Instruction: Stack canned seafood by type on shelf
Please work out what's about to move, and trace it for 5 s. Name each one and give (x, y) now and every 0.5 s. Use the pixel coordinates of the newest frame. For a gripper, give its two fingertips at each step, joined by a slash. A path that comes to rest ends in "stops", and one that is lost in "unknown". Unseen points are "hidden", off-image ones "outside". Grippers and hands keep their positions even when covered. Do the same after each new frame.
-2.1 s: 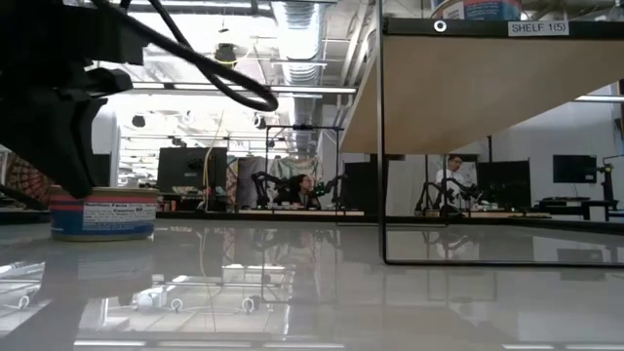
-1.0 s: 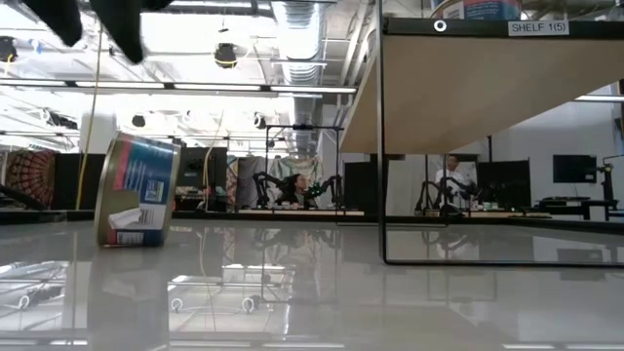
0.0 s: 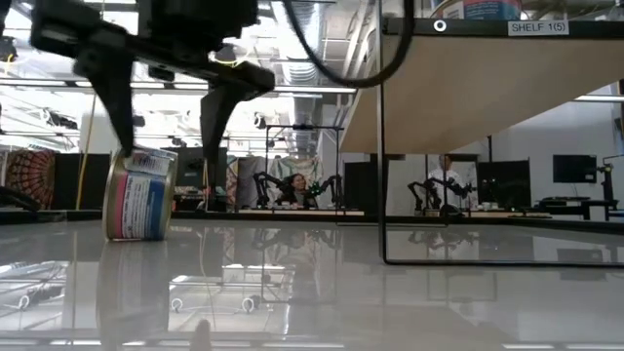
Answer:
blue and pink salmon can: (139, 193) (137, 193) (136, 193) (170, 64) hidden hidden hidden hidden hidden hidden hidden
robot's left gripper: (197, 160)/(124, 151) (163, 167)/(85, 157) (159, 187)/(114, 185) (172, 89)/(126, 73) outside outside outside outside outside outside outside

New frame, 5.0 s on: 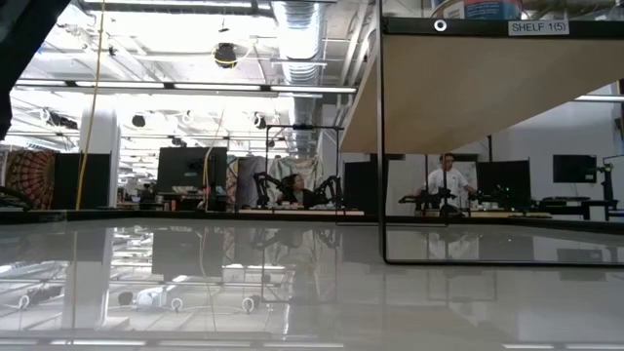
robot's left gripper: outside outside outside outside outside outside outside outside outside (258, 12)/(262, 5) (282, 38)/(282, 40)
robot's right gripper: outside outside outside outside outside outside outside outside outside outside/(501, 13) (486, 35)/(496, 40)

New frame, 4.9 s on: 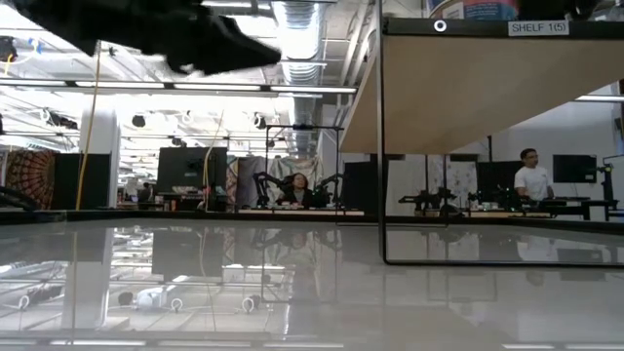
green tuna can: hidden hidden hidden hidden hidden hidden (12, 219) (33, 219) (60, 219) (60, 219) (97, 217)
green tuna can: hidden hidden hidden hidden hidden hidden (105, 218) (126, 218) (153, 217) (153, 217) (171, 217)
robot's left gripper: (278, 52)/(273, 57) (281, 56)/(283, 50) outside (186, 33)/outside (18, 36)/outside outside outside (130, 134)/(103, 160) (95, 145)/(42, 161) (62, 186)/outside (58, 167)/outside
robot's right gripper: (487, 36)/(496, 44) (483, 26)/(495, 32) (494, 8)/(495, 29) outside/(520, 13) outside/(526, 6) outside/(527, 9) outside/(526, 7) outside/(526, 6) outside/(526, 10) outside/(522, 9) outside/(522, 9)

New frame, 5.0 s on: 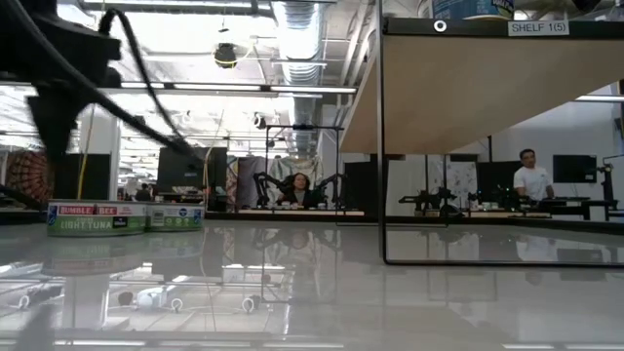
blue and pink salmon can: hidden hidden hidden hidden hidden (76, 214) (166, 214) (191, 214) (192, 214) (196, 214) (200, 214)
robot's left gripper: (58, 167)/outside outside outside (14, 175)/outside (134, 135)/(106, 152) (81, 142)/(15, 149) (147, 169)/(124, 191) (173, 160)/(143, 180) (177, 185)/(160, 198) (168, 193)/(167, 194) (170, 196)/(164, 200)

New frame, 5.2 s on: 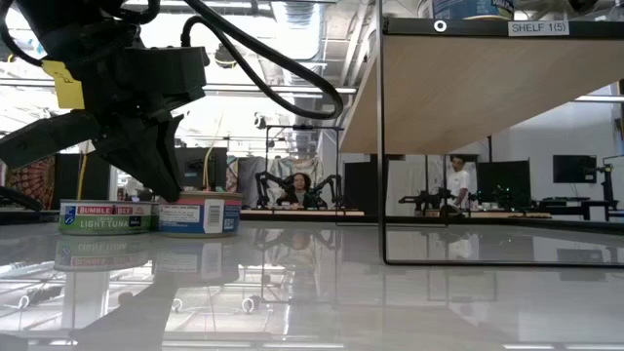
blue and pink salmon can: (201, 214) (159, 195) (83, 185) (56, 182) (65, 183) (89, 186) (77, 185) (81, 185) (84, 185) (81, 185) (90, 184)
robot's left gripper: (165, 205)/(164, 206) (133, 241)/(133, 241) (117, 103)/(116, 102) (9, 46)/outside (23, 96)/(6, 59) (106, 102)/(128, 102) (148, 117)/(177, 120) (99, 78)/(122, 53) (47, 60)/(72, 25) (80, 134)/(117, 109) (75, 183)/(94, 189)
robot's right gripper: outside/(516, 11) outside/(516, 11) outside/(515, 11) outside/(513, 6) outside/(512, 1) outside outside outside outside outside outside

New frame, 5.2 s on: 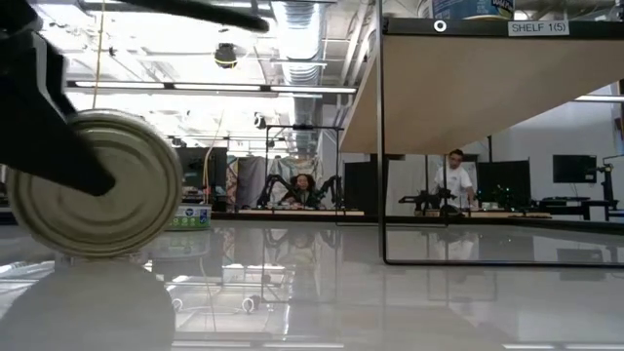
blue and pink salmon can: (95, 183) (139, 55) hidden (278, 32) hidden hidden hidden hidden hidden hidden hidden
robot's left gripper: (107, 168)/(105, 179) (152, 52)/(136, 68) outside (281, 14)/(266, 40) outside outside outside outside outside outside outside

